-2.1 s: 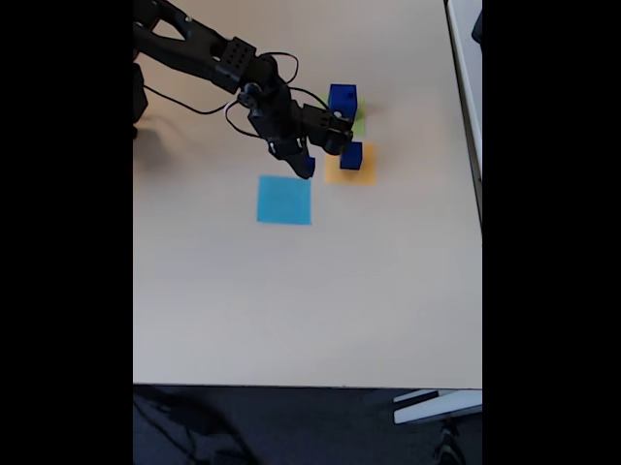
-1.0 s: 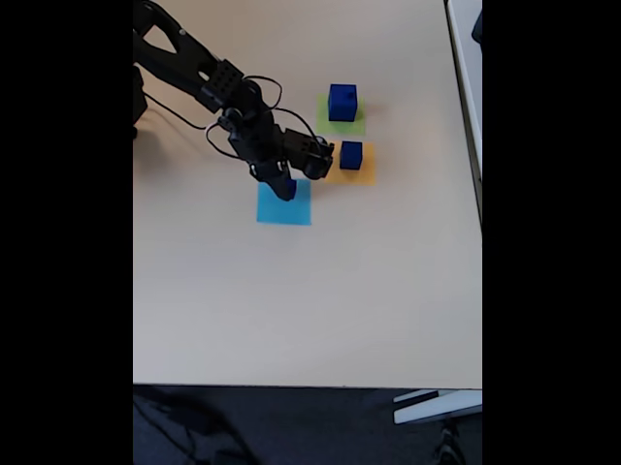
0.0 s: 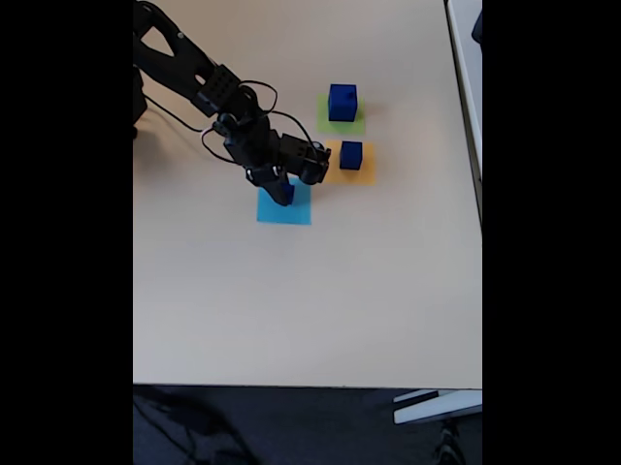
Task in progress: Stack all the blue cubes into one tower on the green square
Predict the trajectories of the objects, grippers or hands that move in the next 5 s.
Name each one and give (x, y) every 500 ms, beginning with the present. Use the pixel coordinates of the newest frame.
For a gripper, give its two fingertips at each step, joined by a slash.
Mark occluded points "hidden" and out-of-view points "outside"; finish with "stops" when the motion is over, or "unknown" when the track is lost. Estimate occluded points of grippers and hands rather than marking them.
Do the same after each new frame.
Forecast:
gripper: (290, 193)/(289, 200) (290, 192)/(289, 199) (291, 193)/(289, 201) (291, 193)/(290, 204) (303, 181)/(301, 193) (344, 137)/(344, 153) (356, 90)/(356, 110) (354, 80)/(355, 100) (350, 82)/(352, 100) (351, 82)/(352, 98) (351, 82)/(352, 93)

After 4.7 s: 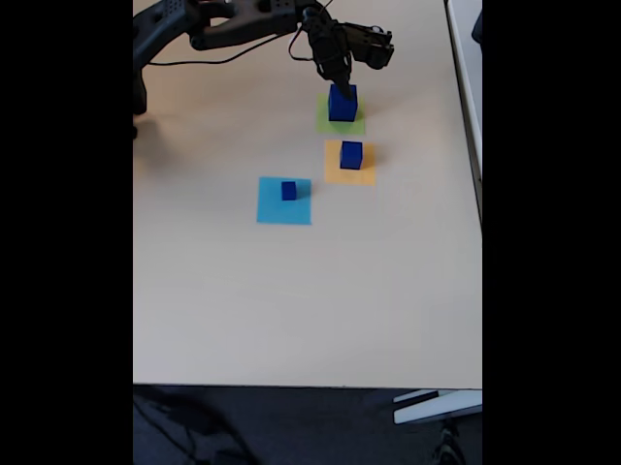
tiny blue cube: (348, 94) (348, 91) (349, 87) (350, 88) (350, 91) (357, 115) (345, 149) (322, 153) (302, 169) (294, 178) (293, 181)
gripper: (351, 82)/(352, 97) (351, 82)/(352, 90) (351, 83)/(352, 88) (351, 86)/(351, 89) (352, 88)/(352, 91) (360, 111)/(360, 114) (348, 145)/(349, 147) (323, 146)/(323, 149) (303, 169)/(303, 172) (296, 172)/(296, 175) (296, 177)/(296, 179)

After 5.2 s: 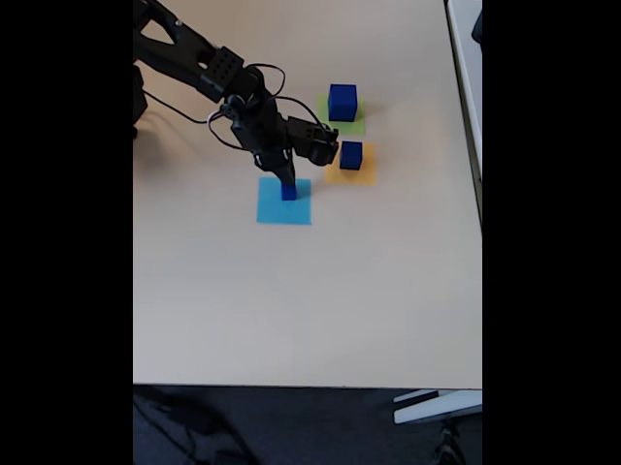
gripper: (296, 178)/(296, 180) (296, 180)/(296, 183) (295, 182)/(295, 184) (295, 182)/(295, 185) (295, 182)/(295, 185) (295, 183)/(295, 188) (297, 178)/(298, 184) (335, 149)/(336, 162) (355, 133)/(358, 147) (349, 134)/(352, 156) (355, 140)/(358, 163)

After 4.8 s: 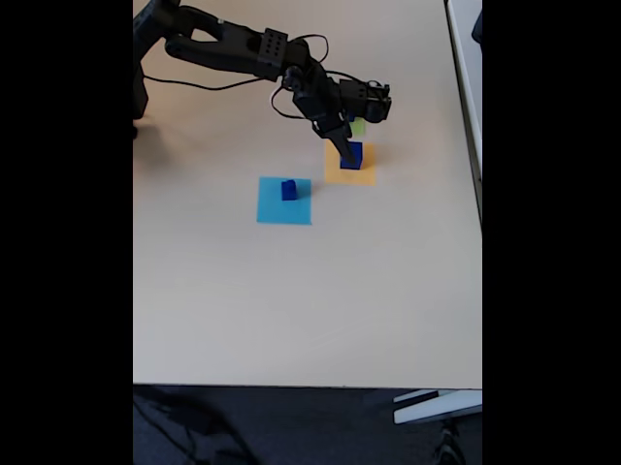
medium blue cube: (351, 155) (351, 155) (352, 153) (350, 152) (352, 143) (358, 121) (362, 102) (363, 90) (358, 82) (354, 82) (350, 82)
gripper: (354, 138)/(357, 161) (354, 144)/(357, 166) (355, 146)/(356, 159) (355, 146)/(356, 158) (356, 140)/(358, 152) (367, 113)/(368, 126) (366, 95)/(367, 108) (367, 87)/(368, 100) (359, 75)/(360, 88) (356, 76)/(356, 88) (352, 78)/(353, 90)

